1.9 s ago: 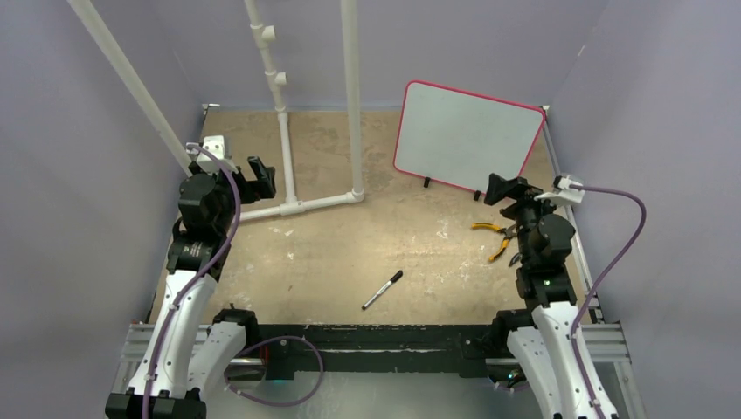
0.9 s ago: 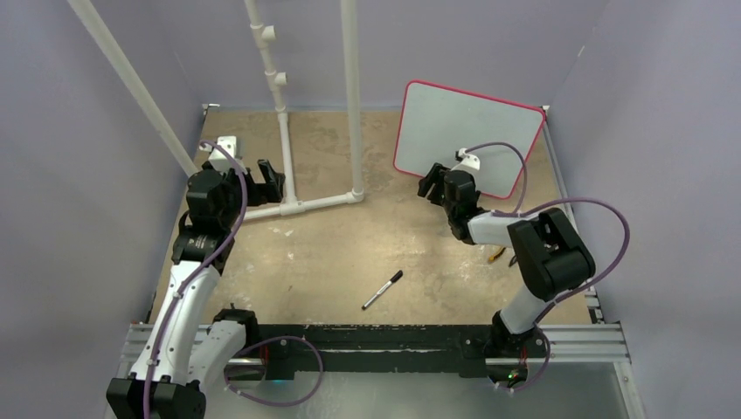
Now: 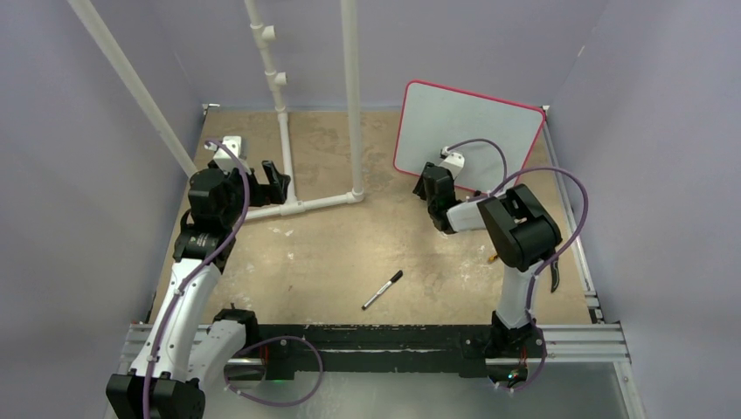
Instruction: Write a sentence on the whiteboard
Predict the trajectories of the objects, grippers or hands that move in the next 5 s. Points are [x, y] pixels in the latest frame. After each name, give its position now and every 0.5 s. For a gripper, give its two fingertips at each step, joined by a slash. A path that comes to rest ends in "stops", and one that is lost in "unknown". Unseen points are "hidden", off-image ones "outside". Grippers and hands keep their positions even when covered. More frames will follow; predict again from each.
red-framed whiteboard: [465, 139] [465, 141] [458, 161] [437, 179] [421, 191] stops
robot's left gripper: [253, 175]/[288, 176] [255, 175]/[290, 177] [255, 175]/[290, 177] [256, 176]/[291, 177] [258, 176]/[292, 178] [286, 207]/[315, 208] [338, 268]/[362, 277] [382, 269]/[401, 280] [390, 268]/[402, 275] [382, 267]/[388, 270] [381, 266]/[383, 267]
robot's right gripper: [420, 179]/[433, 183] [424, 182]/[427, 183] [419, 207]/[421, 208] [396, 235]/[399, 235] [391, 239]/[394, 238] [371, 259]/[393, 255] [393, 241]/[420, 241] [413, 235]/[439, 237] [420, 233]/[445, 237] [423, 232]/[447, 237] [418, 236]/[445, 241]

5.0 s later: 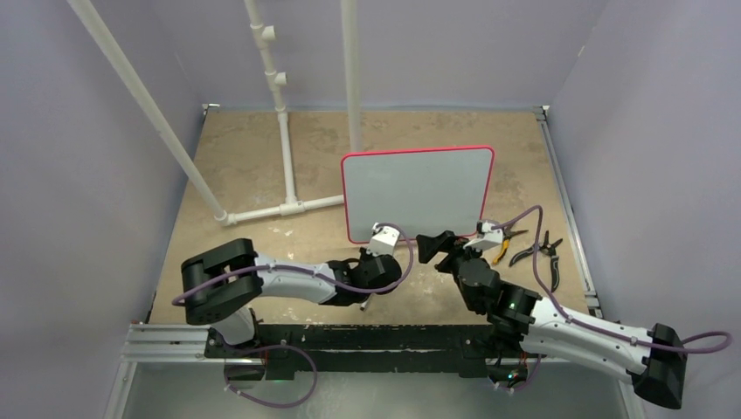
white marker: [376, 288] [375, 259] [373, 251] [375, 249] stops
robot's left gripper: [381, 266]/[383, 267] [384, 235]/[386, 236] [374, 226]/[376, 226] [373, 224]/[374, 225] [373, 223]/[376, 224] [378, 215]/[394, 221] [382, 223]/[393, 226] [387, 222]/[391, 223] [385, 220]/[388, 221] [380, 216]/[383, 218] [378, 215]/[380, 216]
robot's right gripper: [418, 236]/[445, 241] [402, 242]/[418, 237] [370, 257]/[380, 247] [368, 255]/[375, 248] stops

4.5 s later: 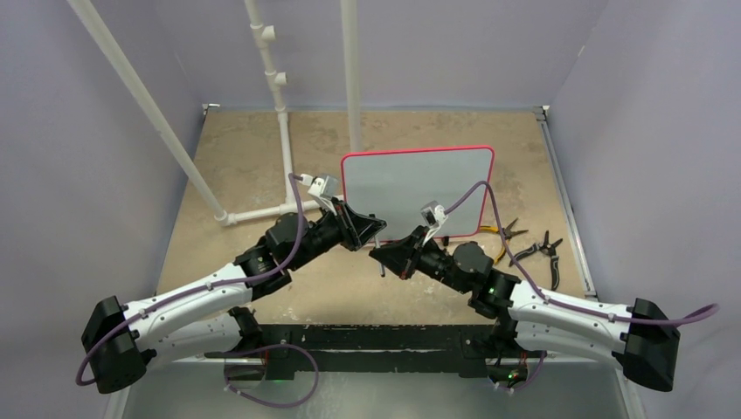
white marker: [377, 245] [377, 245] [377, 244] [376, 245] [376, 245] [380, 252] [382, 254] [382, 253] [383, 251] [380, 253] [382, 266]
black marker cap: [373, 221] [371, 220] [369, 220] [369, 220] [369, 221] [372, 229] [374, 232] [375, 231] [376, 229] [372, 231] [357, 210]
robot's left gripper: [380, 216]/[383, 217] [377, 215]/[380, 216] [375, 214]/[377, 215] [372, 213]/[374, 213] [375, 215]/[377, 216] [355, 192]/[372, 198] [365, 209]/[381, 213] [377, 216]/[388, 219] [386, 226]/[387, 226] [379, 224]/[381, 225] [357, 192]/[359, 193]
robot's right gripper: [371, 252]/[371, 252] [371, 251]/[371, 251] [371, 251]/[371, 250] [368, 250]/[369, 250] [370, 250]/[371, 250] [376, 258]/[376, 258] [376, 258]/[376, 258] [377, 256]/[377, 256] [377, 255]/[378, 255] [375, 257]/[376, 257] [379, 272]/[379, 272]

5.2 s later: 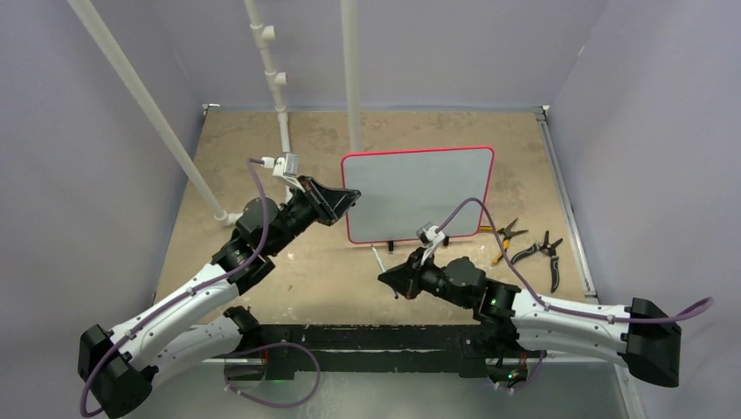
white marker: [384, 272] [392, 257] [393, 249] [393, 249] [391, 252] [383, 265] [385, 274] [385, 289] [386, 293] stops
black marker cap: [351, 199] hidden hidden hidden [346, 273] [346, 273] [346, 273] hidden hidden hidden hidden
robot's left gripper: [356, 190]/[358, 190] [340, 206]/[342, 207] [336, 262]/[339, 262] [336, 263]/[345, 264] [320, 231]/[337, 232] [323, 196]/[340, 214] [358, 241]/[364, 269] [370, 267]/[372, 294] [381, 287]/[381, 303] [385, 295]/[384, 303] [383, 304]/[383, 306]
robot's right gripper: [380, 274]/[380, 274] [387, 260]/[388, 260] [388, 252]/[388, 252] [387, 252]/[387, 252] [387, 254]/[388, 254] [377, 266]/[378, 266] [380, 279]/[380, 279] [382, 293]/[382, 293] [382, 299]/[382, 299] stops

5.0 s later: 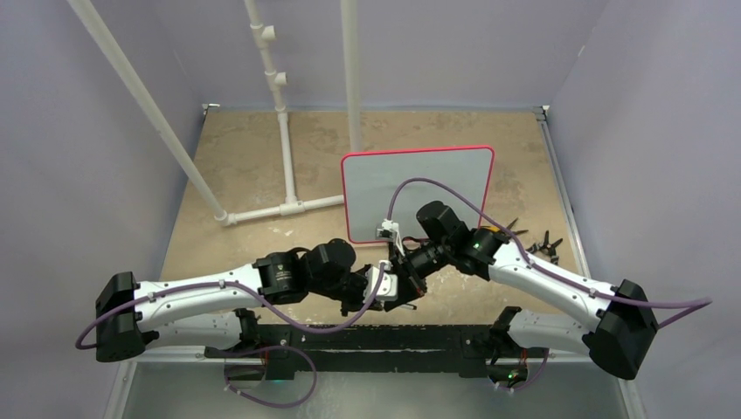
white marker: [388, 297] [377, 278] [375, 275] [375, 274] [374, 272] [374, 272] [374, 272] [387, 250] [402, 244] [400, 227] [393, 211]
robot's left gripper: [383, 304]/[383, 307] [378, 277]/[378, 280] [384, 284]/[384, 286] [384, 281]/[384, 284] [383, 280]/[383, 282] [383, 279]/[383, 282] [383, 279]/[383, 282] [374, 248]/[382, 278] [358, 200]/[378, 228] [316, 163]/[340, 177] [334, 175]/[349, 187]
robot's right gripper: [384, 305]/[384, 304] [381, 293]/[384, 273] [387, 276]/[386, 259] [381, 274]/[381, 264] [379, 272]/[380, 265] [378, 272]/[379, 268] [379, 271]/[379, 270] [387, 250]/[388, 249] [400, 245]/[401, 244] [409, 225]/[410, 224] [391, 206]/[393, 205]

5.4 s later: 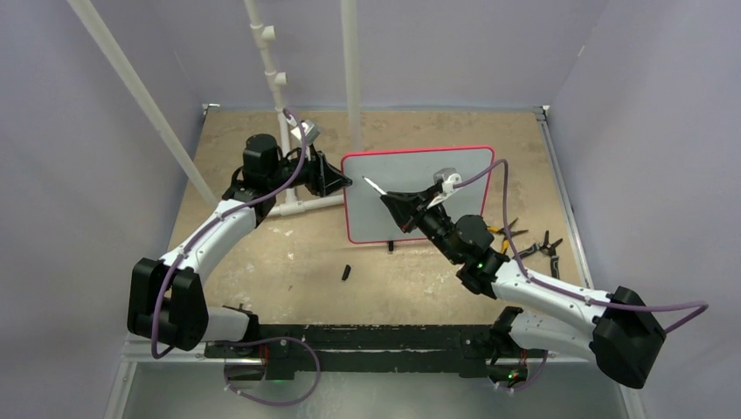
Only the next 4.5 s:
white marker: [387, 197] [383, 187] [382, 184] [381, 183] [376, 183] [383, 187] [382, 192] [377, 197] [381, 195] [388, 192]
robot's right gripper: [384, 193]/[385, 192] [380, 184]/[381, 183] [380, 181]/[382, 180] [380, 179]/[381, 178] [374, 179]/[375, 179] [376, 184]/[378, 183] [380, 186]/[382, 185] [373, 195]/[375, 194] [381, 188]/[382, 187] [382, 189]/[384, 189]

